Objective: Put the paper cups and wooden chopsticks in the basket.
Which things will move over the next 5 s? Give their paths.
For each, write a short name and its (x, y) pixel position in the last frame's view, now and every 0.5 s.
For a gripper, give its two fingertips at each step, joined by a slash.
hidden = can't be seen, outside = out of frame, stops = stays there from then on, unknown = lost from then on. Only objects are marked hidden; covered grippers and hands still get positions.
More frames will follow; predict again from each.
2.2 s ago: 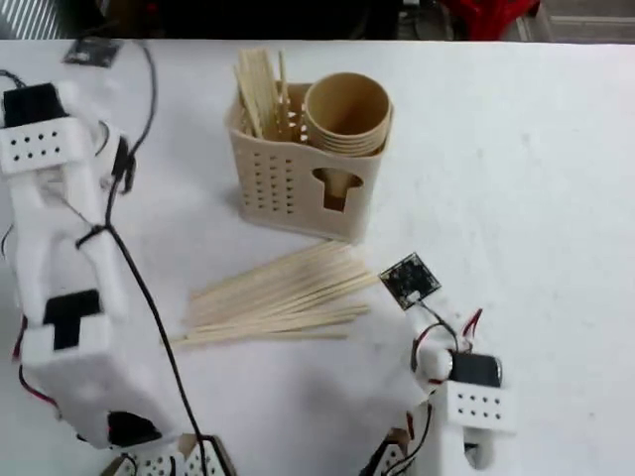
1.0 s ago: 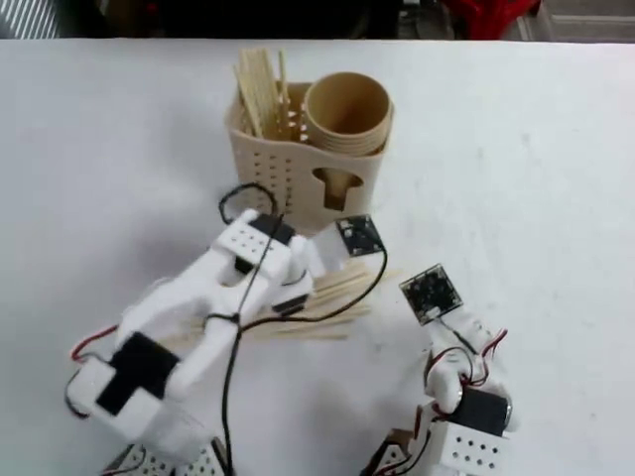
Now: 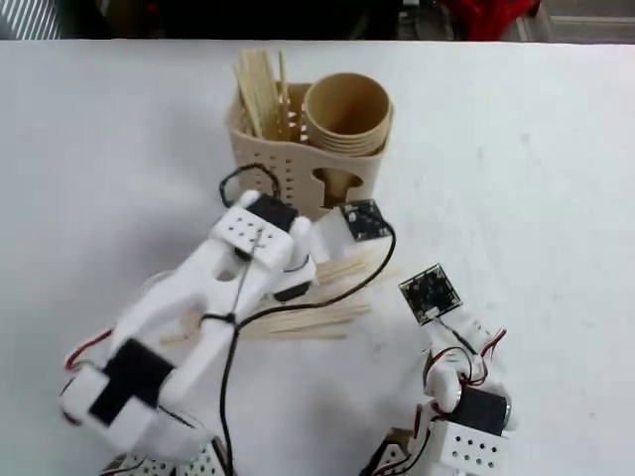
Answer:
wooden chopstick: (280, 284) (279, 184) (278, 84) (267, 102) (255, 119) hidden hidden (258, 134) stops
wooden chopstick: (264, 328) (264, 328) (264, 328) (264, 328) (264, 328) (264, 328) (264, 328) (264, 328) (263, 320) (266, 301) hidden
wooden chopstick: (258, 337) (258, 337) (258, 337) (258, 337) (258, 337) (258, 337) (258, 337) (258, 337) (258, 325) (263, 310) (286, 347)
left gripper: (270, 284)/(274, 292) (272, 180)/(278, 186) (274, 77)/(282, 80) (249, 84)/(266, 85) (225, 91)/(251, 89) (233, 171)/(253, 184) (255, 241)/(271, 262) (278, 311)/(290, 339) (279, 310)/(284, 319) (281, 290)/(286, 297) (307, 180)/(314, 188)

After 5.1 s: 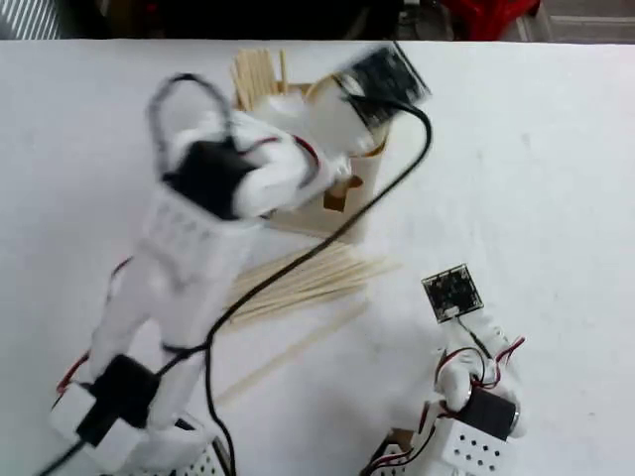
wooden chopstick: hidden (263, 79) (263, 89) (263, 104) (263, 120) (263, 126) stops
wooden chopstick: (291, 354) (291, 354) (291, 354) (291, 354) (291, 354) (291, 351) (291, 347) hidden hidden (296, 295) (300, 198)
left gripper: (313, 159)/(319, 166) (274, 86)/(281, 90) (263, 99)/(272, 105) (272, 168)/(283, 180) (280, 236)/(293, 255) (291, 284)/(304, 308) (301, 313)/(314, 337) (306, 321)/(317, 339) (311, 323)/(317, 333) (303, 302)/(308, 310) (300, 192)/(307, 199)
right gripper: (457, 357)/(467, 354) (457, 357)/(467, 354) (457, 357)/(467, 354) (457, 357)/(467, 354) (457, 357)/(467, 354) (464, 358)/(474, 356) (473, 360)/(483, 359) stops

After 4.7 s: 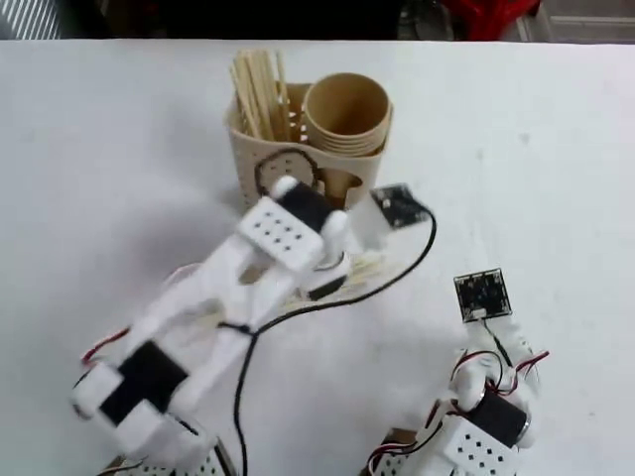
wooden chopstick: (296, 295) (303, 134) (278, 91) hidden (256, 125) stops
wooden chopstick: (315, 294) (315, 294) (315, 294) (315, 294) (315, 294) (314, 292) (311, 288) (306, 276) (308, 228) (305, 256) (299, 278)
left gripper: (299, 289)/(304, 297) (301, 128)/(309, 134) (274, 89)/(282, 92) (253, 81)/(273, 80) (268, 191)/(288, 203) (279, 275)/(291, 297) (273, 292)/(283, 312) (275, 289)/(280, 297) (278, 241)/(283, 249) (270, 271)/(275, 279) (259, 291)/(266, 305)

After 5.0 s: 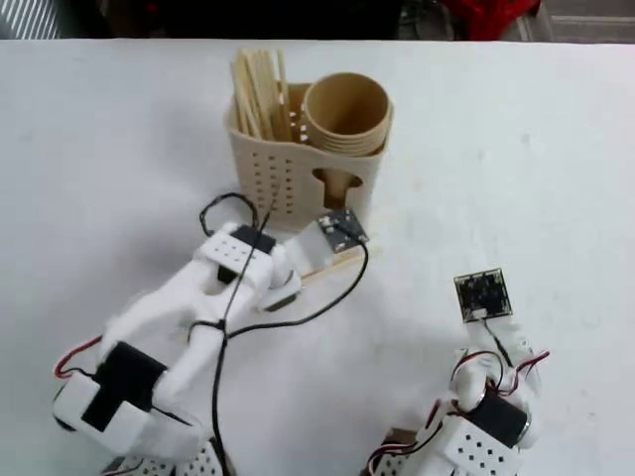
wooden chopstick: (299, 278) (299, 278) (299, 278) (314, 205) (301, 250) (298, 267) (298, 284) (303, 295) (303, 297) hidden hidden
left gripper: (259, 291)/(266, 305) (258, 291)/(267, 308) (260, 294)/(265, 301) (268, 227)/(273, 235) (260, 267)/(265, 275) (257, 279)/(262, 288) (253, 287)/(259, 299) (250, 292)/(257, 306) (257, 295)/(263, 310) (271, 296)/(279, 316) (286, 297)/(295, 321)

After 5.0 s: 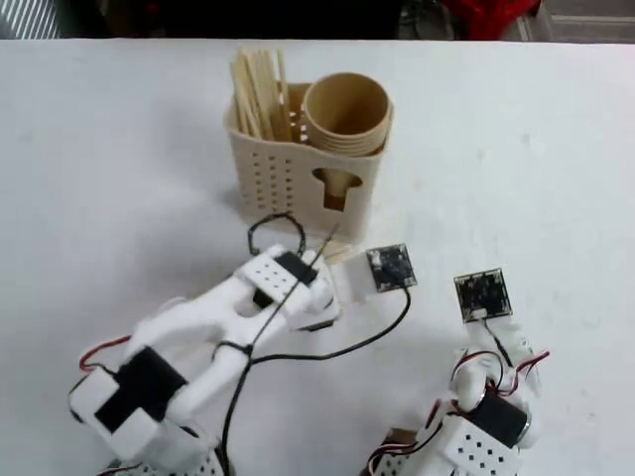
wooden chopstick: hidden hidden hidden hidden (307, 83) (263, 66) (248, 74) (238, 79) (238, 79) (262, 123) (262, 123)
left gripper: (286, 297)/(295, 321) (289, 300)/(295, 316) (291, 293)/(295, 302) (286, 232)/(292, 239) (276, 123)/(284, 128) (256, 75)/(264, 77) (244, 86)/(252, 87) (236, 95)/(245, 95) (235, 95)/(247, 95) (212, 99)/(241, 95) (251, 185)/(271, 197)

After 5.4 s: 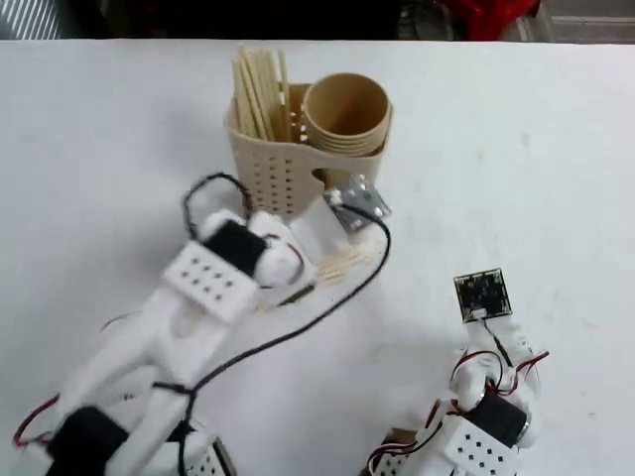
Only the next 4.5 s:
wooden chopstick: (282, 281) (282, 281) (282, 281) (282, 281) (282, 281) (282, 280) (283, 275) (283, 267) (285, 236) (291, 169)
left gripper: (282, 254)/(295, 278) (287, 285)/(299, 308) (288, 297)/(300, 320) (293, 292)/(306, 316) (292, 284)/(304, 307) (284, 275)/(297, 297) (276, 269)/(287, 285) (272, 267)/(279, 277) (265, 245)/(271, 253) (255, 194)/(261, 202)

